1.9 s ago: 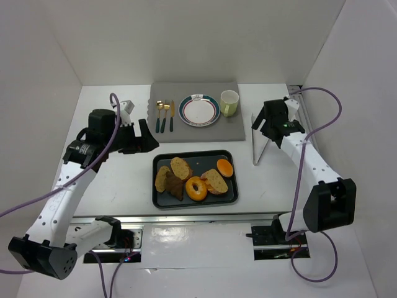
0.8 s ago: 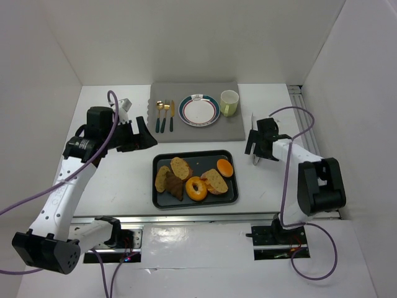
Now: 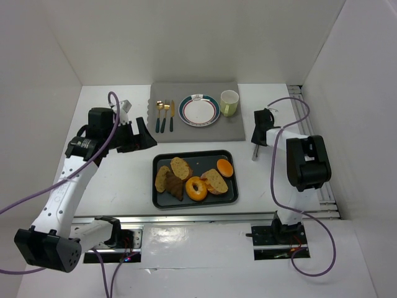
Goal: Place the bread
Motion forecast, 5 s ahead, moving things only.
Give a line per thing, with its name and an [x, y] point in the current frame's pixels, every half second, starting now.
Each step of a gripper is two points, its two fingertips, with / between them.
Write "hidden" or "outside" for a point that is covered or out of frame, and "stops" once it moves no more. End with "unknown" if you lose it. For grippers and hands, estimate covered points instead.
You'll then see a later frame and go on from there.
metal tongs: [259, 135] [251, 133] [207, 167] [202, 173] [205, 170] [214, 149] [215, 128] [211, 110] [208, 112] [203, 136] [189, 173]
wide bread slice: [181, 169] [181, 169] [181, 169] [181, 168] [183, 165] [192, 143] [197, 123] [198, 109] stops
robot's left gripper: [138, 145]/[156, 142] [135, 144]/[153, 141] [129, 144]/[147, 139] [127, 144]/[146, 139] [127, 144]/[145, 140] [127, 145]/[146, 140] [132, 153]/[149, 149] [148, 172]/[163, 170] [150, 173]/[166, 171] [143, 169]/[160, 167] [124, 157]/[140, 150]
robot's right gripper: [257, 141]/[261, 142] [251, 138]/[255, 139] [204, 176]/[210, 174] [202, 177]/[210, 175] [207, 174]/[211, 173] [214, 158]/[218, 157] [217, 122]/[221, 122] [213, 115]/[220, 116] [209, 113]/[218, 113] [199, 142]/[208, 140] [188, 182]/[197, 178]

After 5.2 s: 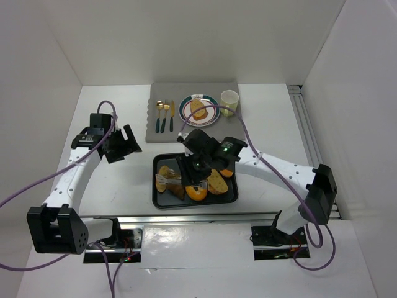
metal tongs: [181, 181] [175, 181] [174, 177] [187, 143] [193, 121] [193, 111] [194, 116] [194, 149] [194, 178] [193, 193] [189, 192]
narrow bread slice: [163, 179] [163, 176] [162, 170] [177, 131] [184, 110] stops
robot's right gripper: [183, 185]/[192, 181] [172, 190]/[182, 184] [176, 181]/[180, 179] [178, 167]/[182, 165] [196, 106]/[199, 106] [191, 115]/[195, 115] [191, 121]/[198, 120] [197, 113]/[206, 112] [195, 189]/[203, 184] [195, 197]/[206, 189] [190, 197]/[202, 188]

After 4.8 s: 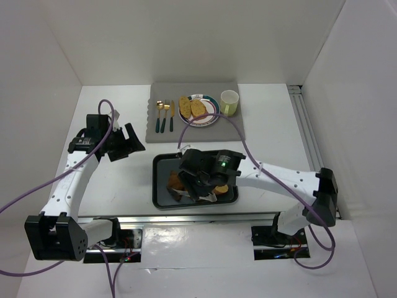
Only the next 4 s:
metal tongs: [190, 192] [187, 191] [193, 163] [203, 124] [206, 110] [207, 109] [221, 106] [253, 122] [261, 132]
brown croissant: [176, 185] [176, 185] [184, 155] [198, 111] [202, 100] [200, 103] stops
robot's right gripper: [192, 196]/[204, 188] [187, 196]/[197, 187] [184, 179]/[192, 172] [209, 115]/[218, 114] [204, 115]/[213, 114] [201, 113]/[213, 112] [226, 107]/[240, 107] [257, 128]/[269, 131] [252, 125]/[271, 131]

